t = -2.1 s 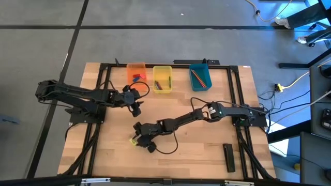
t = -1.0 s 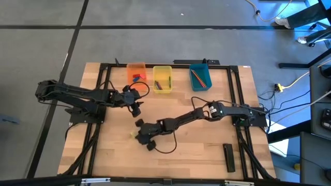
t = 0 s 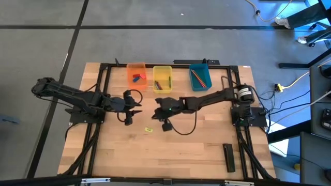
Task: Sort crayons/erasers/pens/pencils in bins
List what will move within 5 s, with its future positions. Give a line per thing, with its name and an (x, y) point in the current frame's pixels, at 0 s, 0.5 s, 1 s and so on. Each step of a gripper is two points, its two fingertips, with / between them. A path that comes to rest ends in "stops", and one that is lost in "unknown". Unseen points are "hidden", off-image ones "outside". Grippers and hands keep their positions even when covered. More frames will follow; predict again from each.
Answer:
robot's left gripper: (141, 106)/(142, 111) (142, 102)/(142, 107) (142, 102)/(142, 107) (142, 106)/(143, 111) (147, 115)/(147, 120) (149, 114)/(148, 118) (148, 115)/(148, 116) (138, 85)/(138, 86) (135, 76)/(135, 76) (135, 78)/(135, 79) (135, 72)/(137, 75)
robot's right gripper: (151, 119)/(151, 119) (149, 136)/(148, 129) (151, 129)/(151, 125) (152, 126)/(152, 125) (151, 116)/(151, 115) (151, 117)/(151, 116) (151, 118)/(151, 115) (161, 109)/(163, 105) (159, 111)/(161, 106) (157, 114)/(158, 109) (156, 112)/(157, 106)

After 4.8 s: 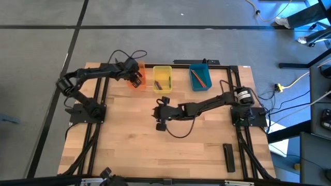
robot's left gripper: (134, 76)/(136, 78) (143, 82)/(144, 85) (137, 94)/(137, 98) (132, 96)/(132, 99) (128, 97)/(128, 101) (128, 99)/(127, 102) stops
robot's right gripper: (152, 115)/(153, 109) (171, 109)/(172, 105) (191, 107)/(191, 106) (201, 104)/(201, 104) (207, 105)/(207, 105) stops

